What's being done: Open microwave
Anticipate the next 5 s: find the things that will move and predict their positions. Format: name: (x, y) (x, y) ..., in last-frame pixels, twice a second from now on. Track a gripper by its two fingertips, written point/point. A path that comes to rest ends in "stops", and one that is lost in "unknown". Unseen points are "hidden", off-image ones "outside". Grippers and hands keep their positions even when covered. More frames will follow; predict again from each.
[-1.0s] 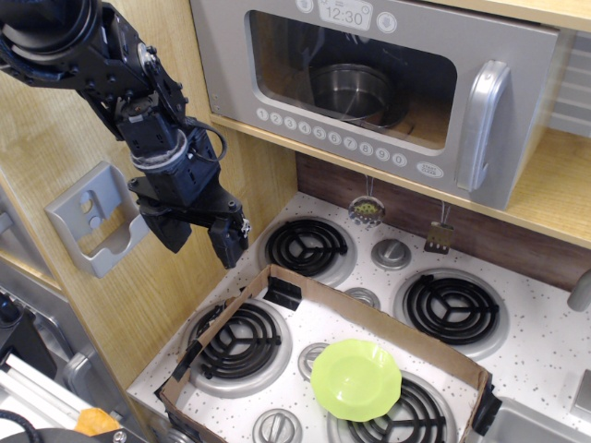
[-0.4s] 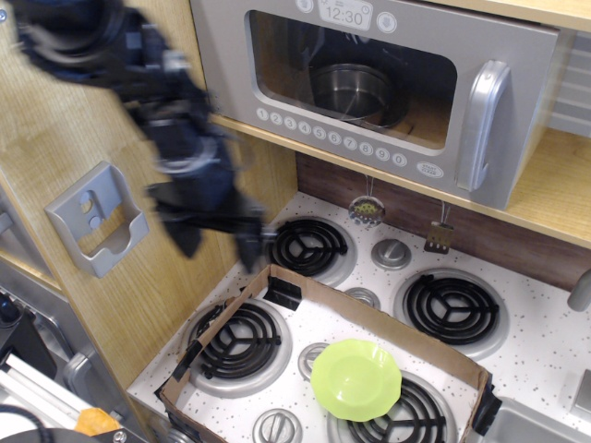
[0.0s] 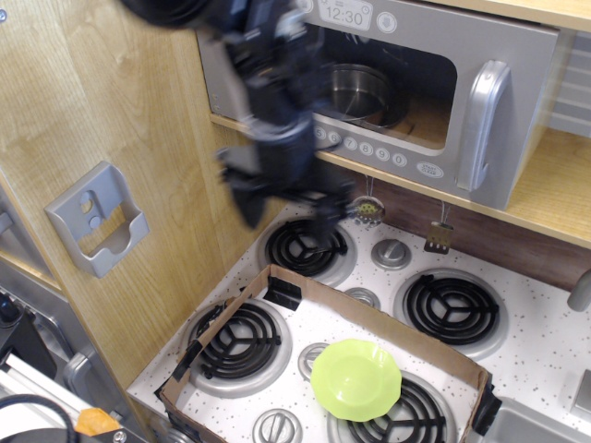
gray microwave door: (362, 85) (362, 85) (362, 85) (362, 85) (362, 85) (361, 87) (354, 96) (347, 103) (341, 110) stops
black two-finger gripper: (251, 227)/(322, 245) (340, 185)/(415, 211) (395, 140)/(474, 166) (418, 129)/(495, 155) (428, 121)/(501, 149) (438, 123)/(492, 142) (433, 150)/(471, 161) (412, 265)/(478, 269) (392, 379)/(486, 377) (481, 312)/(538, 323) (570, 245)/(589, 269)

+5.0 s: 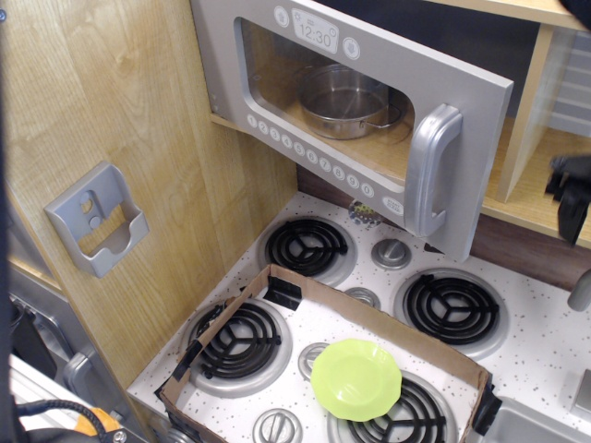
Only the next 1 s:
gray microwave door: (341, 110) (330, 117) (260, 153)
black two-finger gripper: (570, 245)/(589, 269) (477, 229)/(543, 255) (374, 216)/(440, 240)

